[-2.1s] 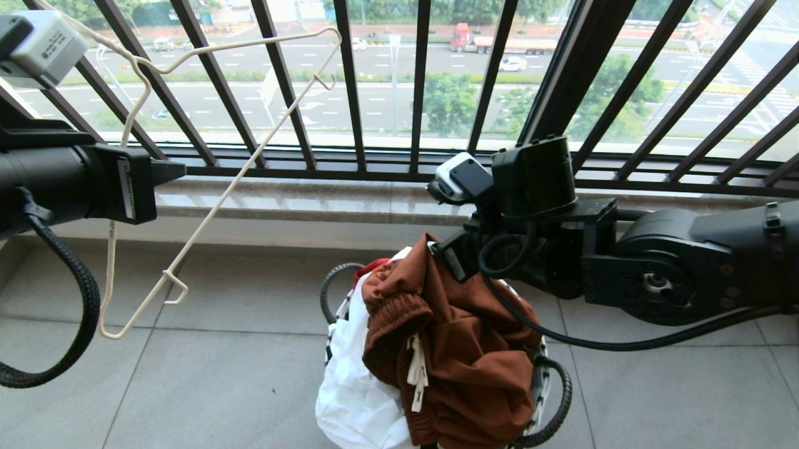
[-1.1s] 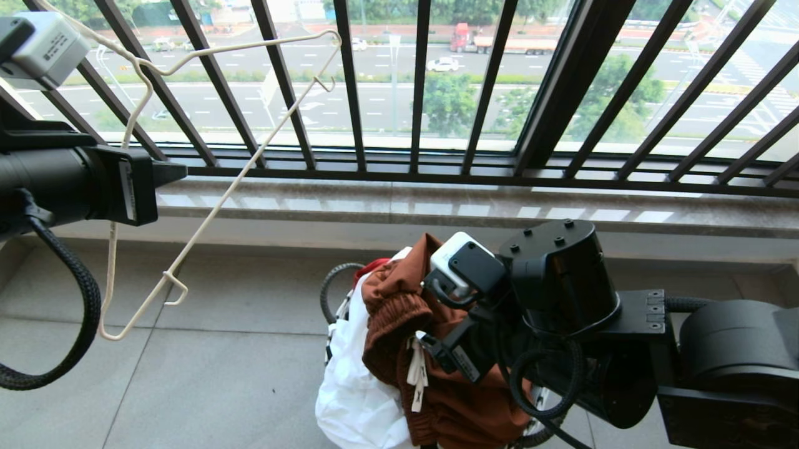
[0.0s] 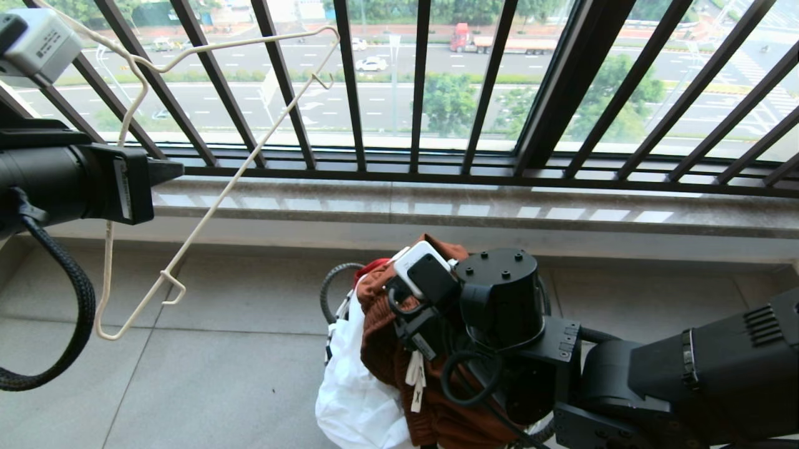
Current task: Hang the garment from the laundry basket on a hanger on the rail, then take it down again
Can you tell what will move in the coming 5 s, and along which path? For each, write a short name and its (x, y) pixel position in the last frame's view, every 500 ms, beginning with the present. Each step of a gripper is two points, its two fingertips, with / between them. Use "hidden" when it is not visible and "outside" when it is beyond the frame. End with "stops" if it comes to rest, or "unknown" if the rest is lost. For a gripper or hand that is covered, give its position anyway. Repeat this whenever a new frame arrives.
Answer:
cream wire hanger: (190, 153) (188, 152) (187, 151) (185, 149) (180, 144) (180, 143) (180, 143) (190, 155) (217, 176) (223, 180) (225, 182)
brown drawstring shorts: (449, 347) (449, 344) (449, 345) (448, 347) (448, 347) (448, 347) (452, 342) (457, 332) stops
robot's left gripper: (178, 164)/(184, 164) (176, 162)/(182, 163) (176, 162)/(182, 163) (174, 161)/(180, 161) (169, 157)/(175, 158) (169, 157)/(175, 158) (169, 157)/(175, 158) (179, 164)/(185, 165) (210, 185)/(215, 186) (216, 197)/(221, 199) (211, 192)/(216, 193)
robot's right gripper: (394, 315)/(448, 266) (390, 287)/(450, 241) (386, 295)/(444, 251) (375, 309)/(431, 261) (369, 310)/(426, 262) (371, 305)/(425, 258) (390, 284)/(408, 269) (412, 244)/(415, 242) (430, 249)/(432, 247) (428, 251)/(430, 249) (425, 254)/(428, 252)

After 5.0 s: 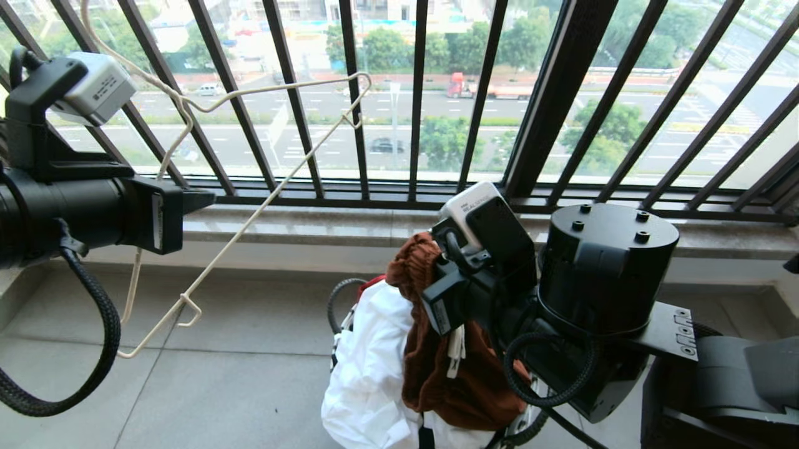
cream wire hanger: (225, 182) (223, 180) (224, 180) (229, 182) (235, 184) (227, 202) (162, 246) (141, 270) (153, 298) (190, 322) (232, 309)
brown drawstring shorts: (461, 335) (460, 333) (455, 333) (451, 337) (447, 340) (448, 332) (451, 326) (468, 324) (467, 322) (461, 315) (452, 301)
robot's left gripper: (211, 192)/(216, 193) (210, 190)/(216, 191) (210, 190)/(215, 192) (213, 190)/(218, 192) (217, 193)/(222, 194) (210, 208)/(215, 210) (148, 252)/(153, 255) (126, 280)/(131, 285) (128, 297)/(132, 303) (160, 325)/(164, 332) (203, 323)/(206, 329)
robot's right gripper: (425, 254)/(428, 252) (433, 245)/(436, 244) (434, 245)/(436, 244) (433, 247)/(435, 245) (433, 247)/(436, 245) (439, 234)/(441, 233) (456, 224)/(458, 222) (488, 207)/(491, 205) (481, 206)/(483, 204) (459, 202)/(462, 202) (440, 179)/(443, 180)

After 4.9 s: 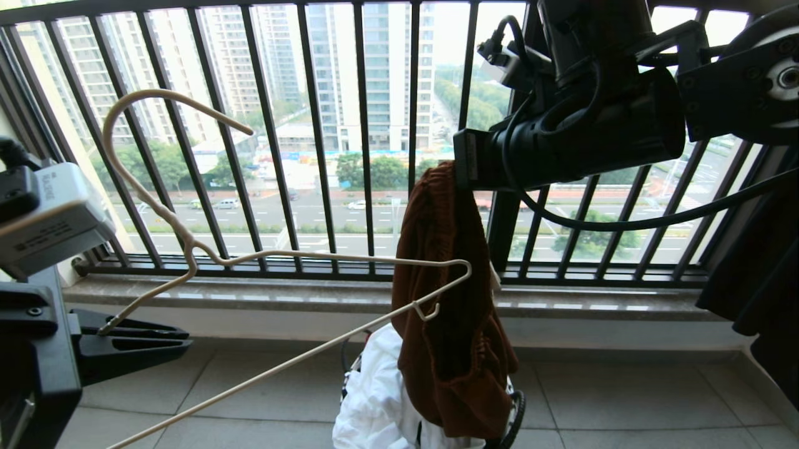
cream wire hanger: (225, 324) (247, 288) (263, 274) (279, 261) (278, 260) (300, 260) (314, 271) (324, 275) (333, 262) (347, 246) (364, 234)
brown drawstring shorts: (453, 303) (450, 296) (450, 292) (450, 288) (451, 287) (455, 288) (455, 290) (452, 293) (448, 286) (442, 279) (440, 271)
robot's left gripper: (190, 331)/(193, 337) (222, 294)/(226, 299) (239, 275)/(244, 279) (254, 257)/(259, 259) (239, 251)/(245, 254) (259, 258)/(264, 260) (263, 257)/(269, 260) (270, 256)/(275, 258) (279, 245)/(284, 247) (284, 236)/(290, 238) (322, 240)/(327, 241)
robot's right gripper: (444, 182)/(447, 182) (441, 166)/(444, 166) (442, 153)/(444, 154) (441, 156)/(443, 157) (453, 155)/(456, 156) (457, 157)/(460, 158) (465, 157)/(467, 158) (448, 173)/(450, 174) (422, 179)/(424, 180) (416, 174)/(419, 175) (408, 170)/(411, 170)

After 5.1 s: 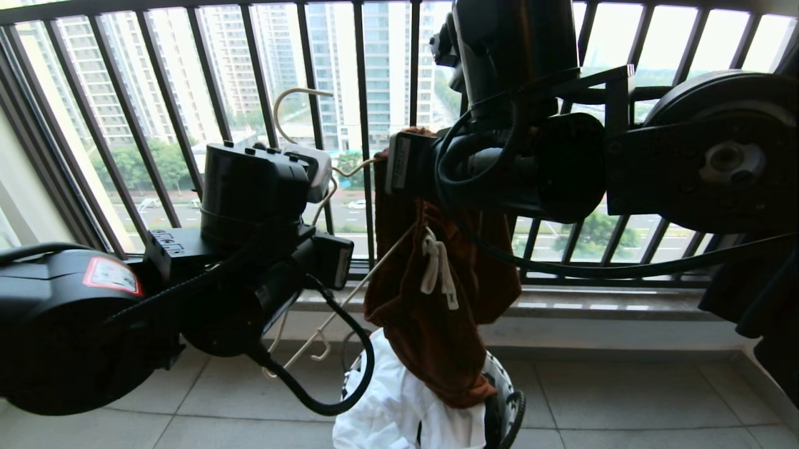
cream wire hanger: (368, 232) (368, 227) (369, 221) (370, 214) (371, 210) (371, 206) (371, 203) (373, 206) (373, 204) (373, 201) (366, 197)
brown drawstring shorts: (441, 268) (435, 260) (434, 256) (433, 253) (432, 252) (428, 246) (423, 241) (420, 243) (419, 239) (416, 238) (404, 233)
robot's left gripper: (322, 230)/(327, 231) (327, 223)/(332, 224) (337, 216)/(342, 217) (339, 215)/(345, 216) (343, 210)/(348, 211) (348, 208)/(353, 208) (358, 201)/(362, 202) stops
robot's right gripper: (404, 175)/(407, 176) (387, 183)/(390, 183) (365, 187)/(368, 187) (359, 178)/(363, 178) (360, 182)/(364, 181) (362, 183)/(366, 183) (365, 185)/(368, 185) (366, 184)/(369, 184) (367, 183)/(370, 183) (361, 177)/(377, 176) (344, 177)/(404, 175)

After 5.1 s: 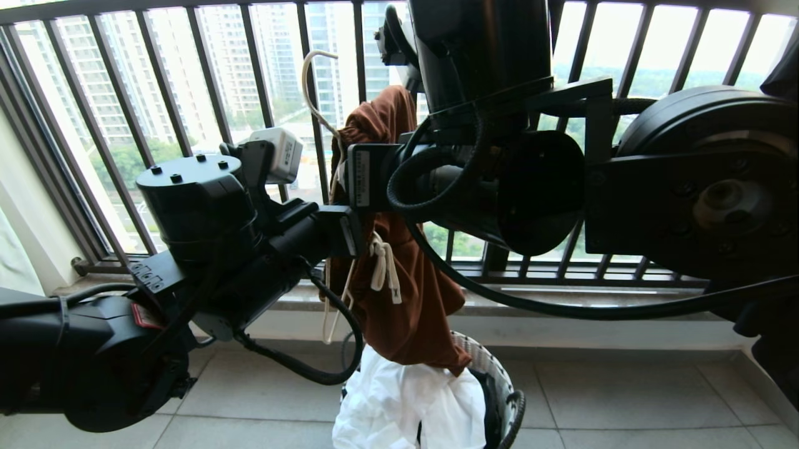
cream wire hanger: (363, 196) (363, 198) (366, 204) (372, 220) (379, 241) (388, 263) (388, 278) (386, 290) (388, 299) (396, 315) (401, 324)
brown drawstring shorts: (401, 232) (396, 233) (395, 238) (398, 251) (405, 266) (415, 280) (424, 294) (427, 305) (428, 314) (433, 325) (437, 332)
robot's left gripper: (356, 194)/(361, 194) (352, 190)/(357, 190) (367, 205)/(371, 205) (372, 222)/(375, 222) (376, 240)/(380, 241) (397, 268)/(401, 270) (401, 285)/(404, 287) (396, 295)/(399, 297) (398, 307)/(401, 310) (408, 323)/(411, 326) (413, 334)/(417, 338)
robot's right gripper: (344, 177)/(411, 174) (374, 168)/(456, 166) (468, 155)/(502, 154) (531, 141)/(532, 141) (534, 141)/(536, 141) (525, 141)/(526, 140) (520, 148)/(523, 144) (508, 185)/(527, 146) (496, 216)/(514, 157) (480, 242)/(495, 177) (463, 282)/(472, 207)

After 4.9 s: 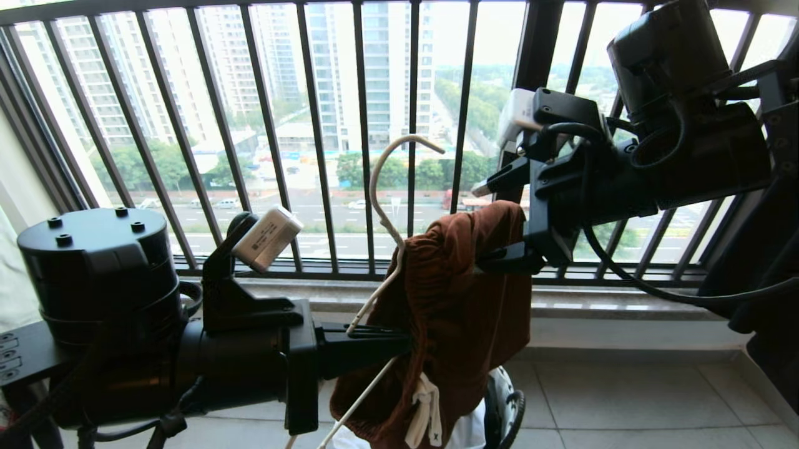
cream wire hanger: (401, 324) (401, 324) (398, 326) (395, 328) (397, 328) (400, 328) (404, 334) (397, 290) (411, 249) (427, 222) (458, 174)
brown drawstring shorts: (437, 332) (438, 334) (439, 335) (439, 337) (457, 340) (467, 341) (478, 343) (485, 335) (496, 335) (504, 327) (524, 293)
robot's left gripper: (413, 333)/(416, 336) (414, 333)/(417, 336) (409, 334)/(413, 338) (408, 336)/(412, 340) (408, 333)/(411, 337) (409, 334)/(412, 338) (399, 323)/(424, 350) (381, 287)/(420, 327) (319, 211)/(355, 225) (265, 145)/(287, 137) (261, 133)/(263, 131)
robot's right gripper: (465, 266)/(476, 194) (449, 300)/(454, 218) (431, 305)/(436, 221) (430, 298)/(433, 227) (433, 264)/(433, 252) (434, 258)/(435, 246) (436, 258)/(437, 246) (448, 255)/(449, 246) (461, 249)/(461, 242) (471, 235)/(472, 230) (495, 193)/(496, 188)

